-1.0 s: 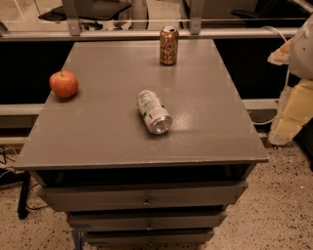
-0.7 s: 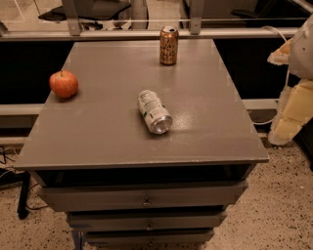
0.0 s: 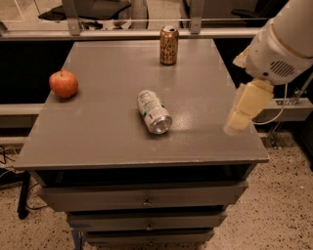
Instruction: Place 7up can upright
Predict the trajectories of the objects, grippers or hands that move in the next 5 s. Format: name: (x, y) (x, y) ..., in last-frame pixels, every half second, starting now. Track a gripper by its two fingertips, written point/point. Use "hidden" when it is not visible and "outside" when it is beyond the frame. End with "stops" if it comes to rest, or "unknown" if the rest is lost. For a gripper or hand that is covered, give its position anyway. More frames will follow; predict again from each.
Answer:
silver and green 7up can: (155, 112) (155, 112) (155, 112) (155, 112) (155, 112) (155, 112) (156, 112) (155, 99) (156, 88) (145, 85) (144, 71)
robot gripper: (229, 130)/(235, 62) (187, 115)/(210, 61) (155, 104)/(186, 61) (135, 100)/(171, 66) (131, 107)/(172, 78) (127, 114)/(174, 91) (138, 113)/(166, 99) (138, 97)/(164, 83) (136, 85)/(161, 71) (126, 76)/(145, 64) (130, 58)/(135, 50)

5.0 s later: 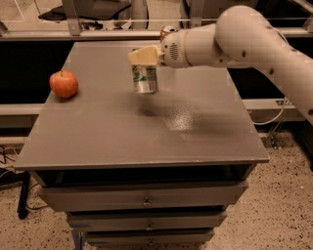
silver and green 7up can: (144, 71) (165, 69) (169, 73) (165, 78) (160, 84) (158, 89) (156, 94) stops
robot gripper: (130, 58)/(135, 50) (154, 56)/(158, 48) (159, 62)/(163, 51) (155, 71)/(160, 55) (151, 80)/(157, 59) (148, 87)/(155, 64) (146, 94)/(154, 69) (146, 93)/(154, 69) (146, 93)/(155, 70) (162, 101)/(177, 59) (178, 108)/(199, 49)

